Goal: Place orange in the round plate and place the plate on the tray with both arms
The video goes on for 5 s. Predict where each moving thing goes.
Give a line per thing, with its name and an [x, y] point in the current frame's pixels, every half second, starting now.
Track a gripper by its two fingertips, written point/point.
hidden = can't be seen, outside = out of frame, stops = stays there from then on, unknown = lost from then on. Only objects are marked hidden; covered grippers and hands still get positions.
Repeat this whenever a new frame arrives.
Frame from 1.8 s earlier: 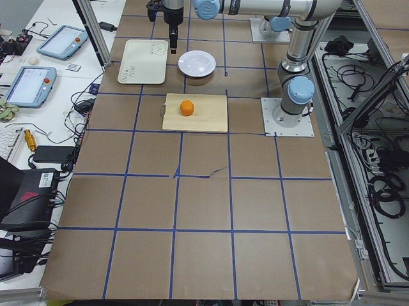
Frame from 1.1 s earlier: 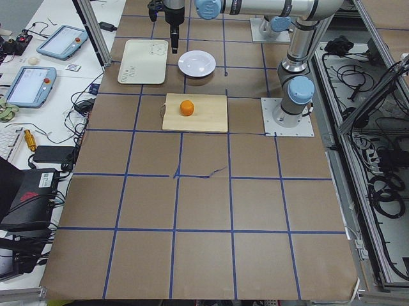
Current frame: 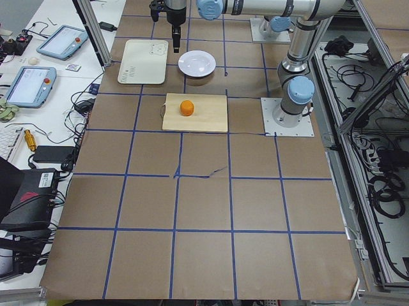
orange: [187, 108] [187, 108] [187, 108] [187, 108] [187, 108] [187, 108] [187, 108] [185, 105] [180, 98] [179, 89] [184, 78]
robot's left gripper: [177, 53]/[177, 39] [178, 54]/[177, 40] [176, 57]/[175, 43] [178, 76]/[176, 62] [182, 94]/[179, 81] [187, 109]/[182, 97] [190, 114]/[183, 103] [191, 113]/[183, 103] [188, 109]/[181, 101] [180, 84]/[172, 77] [190, 64]/[183, 58]

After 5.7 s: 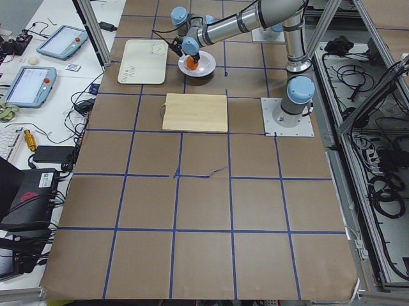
orange: [192, 62] [193, 63] [194, 63] [195, 64] [195, 64] [195, 64] [194, 64] [193, 64] [190, 64] [181, 60] [164, 54]
white round plate: [197, 64] [197, 64] [197, 64] [197, 64] [197, 64] [197, 64] [197, 64] [196, 64] [193, 62] [184, 57] [167, 52]
robot's left gripper: [196, 62]/[188, 56] [186, 61]/[178, 51] [168, 67]/[165, 54] [168, 77]/[164, 65] [168, 71]/[163, 58] [170, 66]/[166, 53] [169, 63]/[166, 50] [169, 62]/[167, 48] [170, 61]/[167, 48] [172, 64]/[169, 51] [172, 64]/[169, 51]
robot's right gripper: outside outside [185, 11]/[187, 5] [189, 39]/[192, 34] [193, 52]/[195, 48] [196, 56]/[198, 52] [198, 58]/[200, 55] [199, 59]/[200, 57] [198, 58]/[199, 57] [189, 51]/[189, 51] [167, 45]/[167, 45]

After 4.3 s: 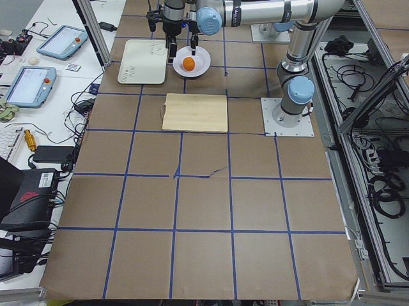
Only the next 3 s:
orange: [189, 64] [170, 53] [155, 57] [140, 62] stops
white round plate: [192, 61] [174, 51] [158, 55] [143, 60] stops
robot's left gripper: [171, 63]/[168, 50] [172, 64]/[169, 51] [171, 63]/[169, 50] [173, 59]/[171, 46] [178, 57]/[178, 43] [182, 56]/[182, 42] [183, 56]/[183, 43]
robot's right gripper: [194, 55]/[194, 55] [178, 46]/[178, 46] [152, 49]/[152, 49] [148, 52]/[148, 52] [145, 47]/[149, 45] [153, 23]/[157, 17] outside

